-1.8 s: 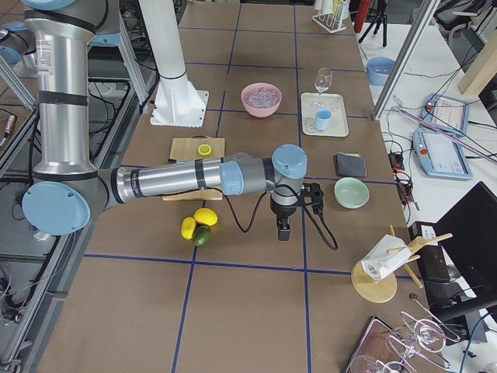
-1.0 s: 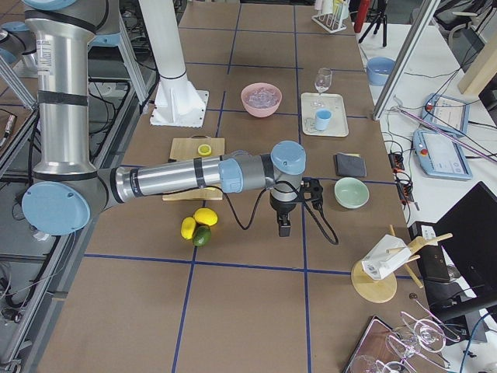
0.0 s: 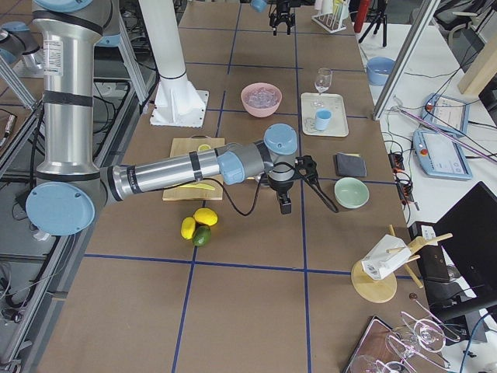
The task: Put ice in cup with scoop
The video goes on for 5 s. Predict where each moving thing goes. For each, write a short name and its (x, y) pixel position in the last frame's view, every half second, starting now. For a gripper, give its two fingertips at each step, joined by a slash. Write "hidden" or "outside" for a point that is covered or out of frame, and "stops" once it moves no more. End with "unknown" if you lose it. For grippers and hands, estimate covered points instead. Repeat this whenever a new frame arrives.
metal scoop: (264, 177) (264, 177) (264, 177) (264, 177) (264, 177) (264, 177) (264, 177) (264, 174) (264, 152) (263, 128) (257, 109)
robot's left gripper: (285, 39)/(272, 39) (282, 57)/(267, 58) (276, 72)/(260, 73) (270, 82)/(254, 82) stops
robot's right gripper: (277, 187)/(283, 210) (267, 176)/(272, 198) (257, 165)/(258, 186) (245, 156)/(245, 175) (238, 161)/(237, 178) (242, 168)/(242, 183) (242, 171)/(243, 185) (243, 177)/(243, 180) (245, 156)/(246, 160) (243, 136)/(245, 139) (240, 111)/(242, 114)

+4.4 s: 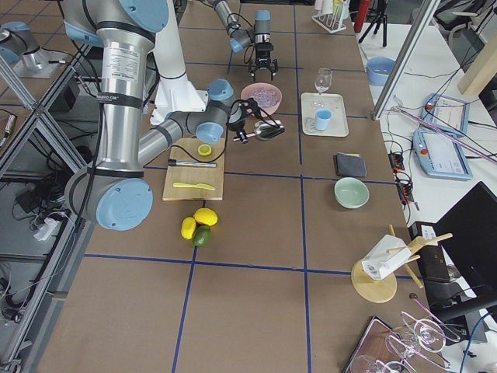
metal scoop: (264, 131) (258, 112) (253, 95) (248, 97) (248, 98) (250, 100) (252, 101) stops
robot's right gripper: (244, 139)/(245, 143) (241, 116)/(243, 119) (235, 101)/(238, 104) (233, 99)/(237, 100) (234, 101)/(237, 103) (238, 100)/(241, 101) (239, 104)/(242, 105) (240, 109)/(243, 111) stops

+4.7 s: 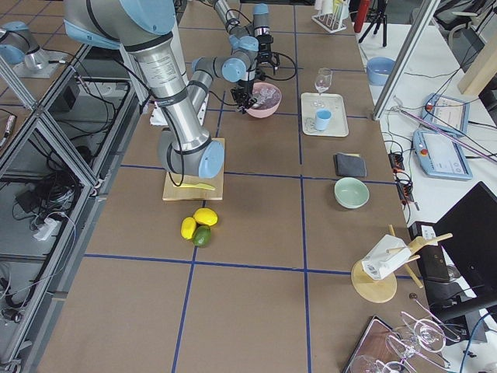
metal scoop: (254, 103) (255, 102) (255, 101) (257, 98) (258, 96) (267, 96) (282, 97) (296, 98) (301, 101) (305, 103) (308, 105)
robot's right gripper: (240, 112)/(243, 113) (240, 112)/(243, 114) (242, 111)/(245, 113) (242, 111)/(245, 114) (243, 108)/(246, 110) (246, 103)/(249, 106) (261, 106)/(263, 108) (277, 109)/(279, 111) (286, 112)/(288, 114) (283, 109)/(285, 112) (286, 106)/(288, 109)

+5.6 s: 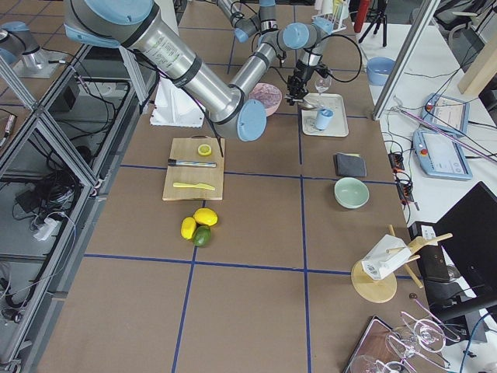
metal scoop: (309, 104) (308, 106) (304, 113) (300, 119) (289, 142) (278, 164) (268, 182) (264, 183) (263, 183) (264, 183) hidden
robot's left gripper: (280, 70)/(263, 71) (280, 69)/(263, 71) (279, 70)/(263, 72) (279, 70)/(263, 72) (286, 63)/(270, 66) (295, 54)/(280, 57) (299, 48)/(285, 52) (301, 43)/(288, 47) (298, 31)/(287, 36) (292, 16)/(286, 23) outside/(287, 2)
robot's right gripper: (288, 103)/(290, 106) (287, 106)/(290, 109) (286, 106)/(289, 108) (278, 120)/(280, 123) (273, 148)/(274, 152) (257, 176)/(256, 180) (243, 183)/(243, 187) (241, 184)/(241, 188) (243, 175)/(242, 189) (261, 177)/(258, 196) (268, 209)/(265, 233)

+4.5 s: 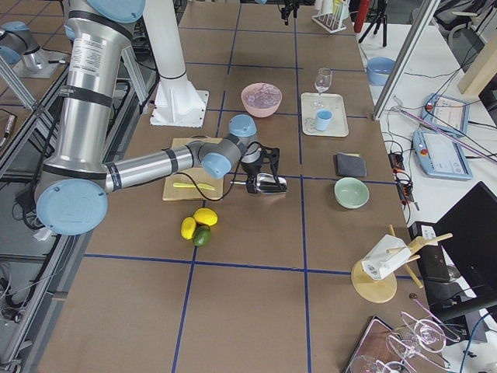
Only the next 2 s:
robot's left gripper: (293, 14)/(286, 21) outside/(286, 1) outside/(280, 3) outside/(282, 2) outside/(283, 3)
robot's right gripper: (262, 178)/(259, 198) (268, 212)/(265, 236) (275, 219)/(274, 245) (281, 215)/(282, 240) (279, 214)/(280, 239)

